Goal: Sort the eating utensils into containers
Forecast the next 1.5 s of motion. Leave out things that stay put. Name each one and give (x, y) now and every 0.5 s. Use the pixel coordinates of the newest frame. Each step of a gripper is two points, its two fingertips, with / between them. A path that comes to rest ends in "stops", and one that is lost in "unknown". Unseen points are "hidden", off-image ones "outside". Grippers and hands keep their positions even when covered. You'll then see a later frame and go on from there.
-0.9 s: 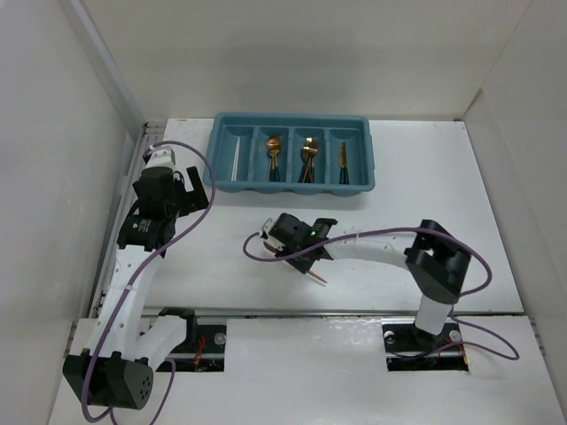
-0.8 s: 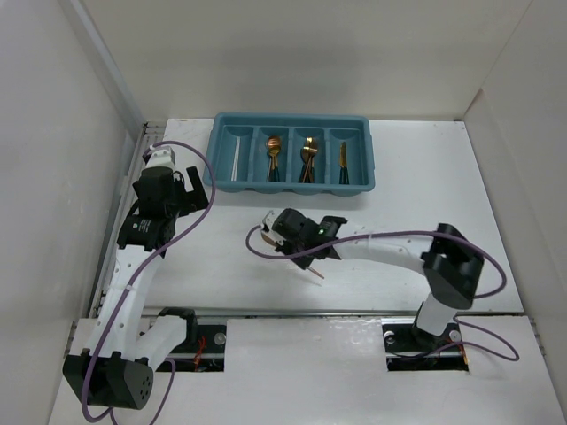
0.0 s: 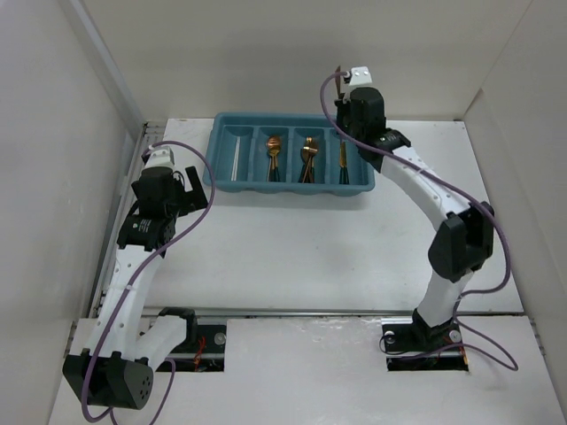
copper knife: (340, 102) (343, 144) (342, 163) (342, 163)
left gripper: (147, 174)/(190, 167) (147, 173)/(190, 167) (142, 172)/(185, 166) (135, 175)/(178, 168)
right gripper: (338, 103)/(343, 103) (352, 137)/(366, 138) (408, 127)/(457, 134) (450, 159)/(504, 176)

